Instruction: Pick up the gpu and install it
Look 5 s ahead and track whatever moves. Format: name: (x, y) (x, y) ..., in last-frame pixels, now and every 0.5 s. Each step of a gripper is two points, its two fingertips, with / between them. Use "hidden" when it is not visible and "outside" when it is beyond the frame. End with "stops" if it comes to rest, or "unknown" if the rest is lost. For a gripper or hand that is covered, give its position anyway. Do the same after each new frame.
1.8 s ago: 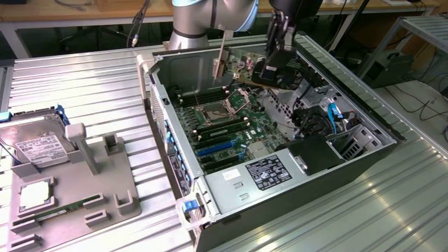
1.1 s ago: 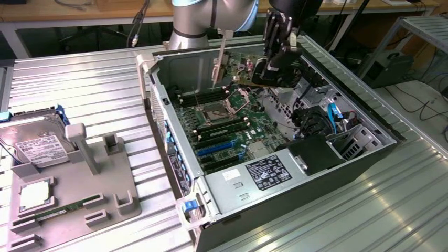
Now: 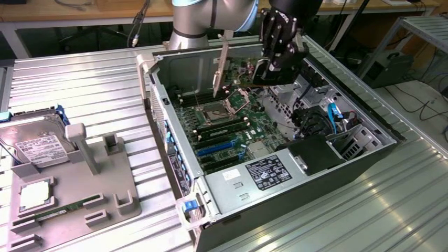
graphics card: (258, 71) (259, 71) (260, 72) (261, 73) (261, 74) (260, 77) (258, 81) (256, 85) (251, 89) (244, 94) (240, 97)
gripper: (264, 70)/(267, 77) (264, 71)/(268, 77) (265, 71)/(270, 77) (266, 71)/(271, 77) (266, 72)/(271, 78) (265, 75)/(269, 82) (263, 80)/(268, 86) (262, 83)/(266, 89) (256, 88)/(261, 94) (249, 92)/(253, 98) (244, 96)/(249, 102)

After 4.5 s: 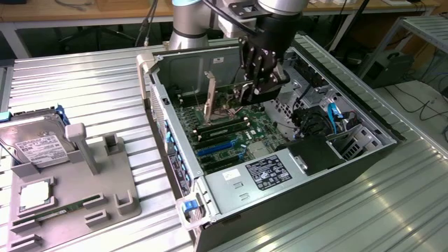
graphics card: (244, 94) (240, 97) (236, 101) (233, 104) (229, 108) (228, 110) (227, 113) (226, 116) (225, 119) (223, 121) (223, 122)
gripper: (249, 92)/(253, 98) (244, 96)/(249, 102) (240, 99)/(244, 105) (238, 103)/(242, 109) (233, 106)/(237, 112) (233, 109)/(237, 115) (230, 112)/(234, 118) (229, 115)/(233, 121) (228, 117)/(232, 123) (227, 119)/(231, 125) (228, 121)/(231, 127)

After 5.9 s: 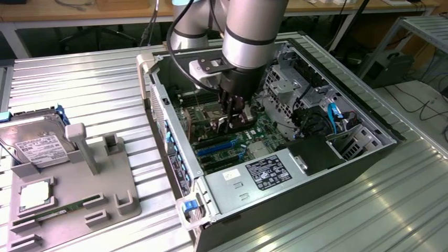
graphics card: (222, 125) (221, 127) (220, 129) (219, 131) (218, 132) (217, 133) (216, 136) (216, 137) stops
gripper: (226, 123)/(229, 130) (226, 124)/(229, 131) (225, 126)/(228, 132) (224, 128)/(228, 134) (223, 129)/(226, 135) (223, 130)/(226, 137) (222, 132)/(226, 139) (222, 133)/(225, 139) stops

